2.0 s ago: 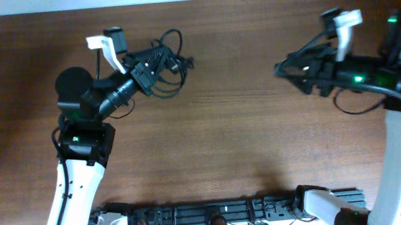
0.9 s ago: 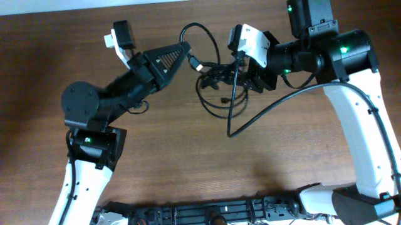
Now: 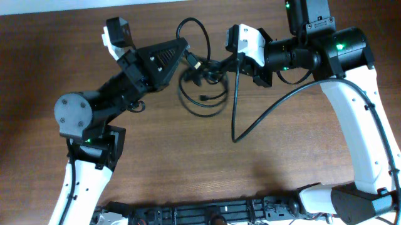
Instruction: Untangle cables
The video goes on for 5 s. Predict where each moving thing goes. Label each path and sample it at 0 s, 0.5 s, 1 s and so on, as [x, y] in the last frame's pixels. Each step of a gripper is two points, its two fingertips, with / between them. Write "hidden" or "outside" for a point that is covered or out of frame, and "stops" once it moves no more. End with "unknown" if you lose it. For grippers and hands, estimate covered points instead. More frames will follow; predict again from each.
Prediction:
thick black cable: [202, 69] [212, 74] [212, 49] [215, 55] [217, 66] [213, 74] [208, 81] [203, 89] [202, 86] [185, 91] [159, 104]
long black cable: [204, 86] [213, 83] [217, 60] [220, 71] [221, 82] [216, 90] [210, 97] [205, 104] [205, 98] [188, 98] [159, 118]
thin coiled black cable: [204, 88] [213, 84] [218, 62] [220, 73] [221, 84] [217, 92] [211, 99] [205, 106] [205, 101] [188, 100] [160, 121]
left gripper: [184, 39]/[187, 43] [183, 43]/[193, 55] [195, 73]/[199, 78] [190, 76]/[203, 95] [184, 69]/[196, 84] [184, 67]/[194, 80] [186, 67]/[195, 79] [187, 67]/[195, 79] [187, 72]/[189, 76] [175, 73]/[178, 76] [163, 57]/[166, 60]
right gripper: [219, 63]/[220, 66] [217, 51]/[218, 55] [217, 20]/[219, 24] [221, 16]/[222, 20] [220, 26]/[221, 30] [214, 34]/[214, 38] [206, 42]/[207, 46] [198, 50]/[199, 53] [199, 40]/[200, 44] [224, 12]/[226, 18] [265, 9]/[264, 18]

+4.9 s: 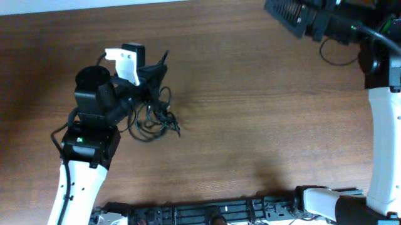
thick black cable: [155, 109] [173, 84] [169, 77] [160, 72] [175, 91] [191, 78] [230, 72] [261, 68] [266, 59] [302, 52] [370, 75]
long black cable: [154, 120] [176, 112] [178, 109] [169, 104] [191, 125] [204, 114] [215, 91] [222, 86] stops
thin coiled black cable: [155, 122] [177, 115] [178, 112] [171, 107] [192, 128] [202, 115] [216, 94] [224, 90] [224, 94] stops
left gripper: [163, 64]/[166, 67] [164, 27]/[168, 31] [149, 14]/[154, 17] [133, 0]/[138, 0] [132, 0]/[138, 0] [142, 0]/[147, 0] [169, 25]/[173, 27] [196, 51]/[200, 55] [214, 71]/[216, 83] [222, 81]/[219, 98] [222, 69]/[221, 88]
right gripper: [264, 1]/[266, 7] [268, 42]/[258, 59] [234, 62]/[229, 86] [190, 73]/[191, 96] [163, 70]/[165, 89] [203, 50]/[203, 56] outside outside outside outside outside

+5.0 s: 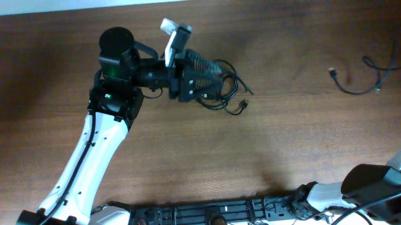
thick black cable: [370, 75] [372, 94] [375, 109] stops
long black cable: [222, 84] [222, 84] [222, 84] [222, 84] [222, 84] [222, 84] [223, 82] [228, 65] [217, 36] [208, 32] [203, 34]
thin coiled black cable: [224, 95] [224, 95] [224, 95] [224, 95] [224, 95] [224, 95] [223, 93] [228, 88] [221, 67] [211, 70] [204, 80]
left gripper: [222, 69]/[221, 88] [225, 66]/[226, 77] [226, 64]/[231, 69] [222, 60]/[231, 68] [219, 57]/[232, 67] [217, 56]/[232, 66] [213, 55]/[228, 65] [212, 57]/[225, 68] [215, 59]/[225, 71] [214, 59]/[221, 68] [212, 58]/[215, 63]
right gripper: outside outside outside outside [246, 85]/[247, 91] [244, 85]/[246, 89] [243, 71]/[245, 75] [242, 32]/[244, 36] outside outside outside

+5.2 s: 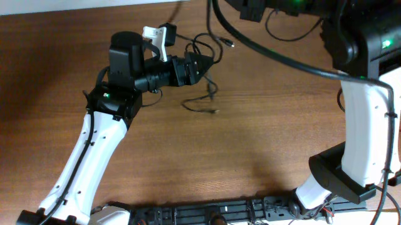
long black cable: [200, 34] [221, 37] [242, 40] [295, 45] [364, 59] [389, 96] [393, 109] [391, 111] stops
thin coiled black cable: [202, 84] [197, 108] [192, 131] [190, 140] stops
left gripper: [211, 58]/[213, 61] [201, 59]/[206, 64] [191, 60]/[200, 67] [186, 61]/[199, 70] [186, 61]/[202, 72] [189, 61]/[207, 71] [179, 57]/[200, 67] [161, 51]/[185, 60] [143, 46]/[169, 54] [133, 59]/[162, 66] [132, 63]/[161, 76]
right gripper: outside outside outside outside outside outside outside outside [264, 9]/[255, 31] [229, 43]/[239, 70] [238, 103]/[247, 131]

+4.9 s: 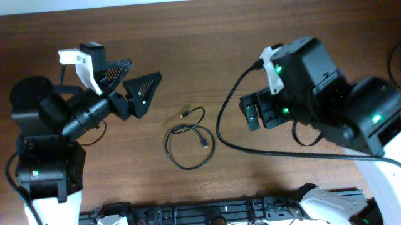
thin coiled black cable: [190, 140] [190, 140] [190, 140] [188, 131] [183, 90] [219, 57] [290, 42] [354, 62] hidden [396, 122] [393, 122]
left gripper: [131, 62]/[161, 74] [135, 69]/[163, 81] [136, 71]/[164, 83] [137, 72]/[164, 83] [137, 72]/[165, 84] [138, 72]/[165, 84] [138, 72]/[165, 84] [139, 76]/[165, 86] stops
right gripper: [242, 100]/[252, 129] [221, 117]/[226, 139] [209, 100]/[204, 116] [183, 113]/[185, 117] [186, 67]/[188, 71] [220, 32]/[221, 36] [294, 18]/[293, 24] outside outside outside outside

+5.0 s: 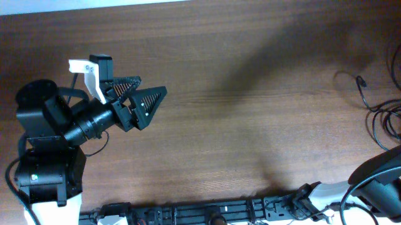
thick black cable: [381, 108] [381, 108] [381, 108] [383, 107] [388, 110] [389, 115] [386, 112] [384, 109] [383, 107] stops
left gripper: [140, 78]/[166, 88] [142, 79]/[167, 89] [143, 80]/[168, 91] [143, 80]/[168, 91] [143, 80]/[168, 91] [140, 84]/[167, 96] [133, 95]/[164, 111] [126, 106]/[160, 126] [123, 110]/[159, 130] [122, 113]/[159, 132] [106, 124]/[146, 134]
right gripper: outside [387, 85]/[389, 91] [342, 76]/[342, 91] [357, 77]/[359, 89] [370, 70]/[372, 79] outside outside [328, 43]/[332, 72] [321, 71]/[324, 105] [311, 106]/[313, 146] [310, 112]/[311, 154]

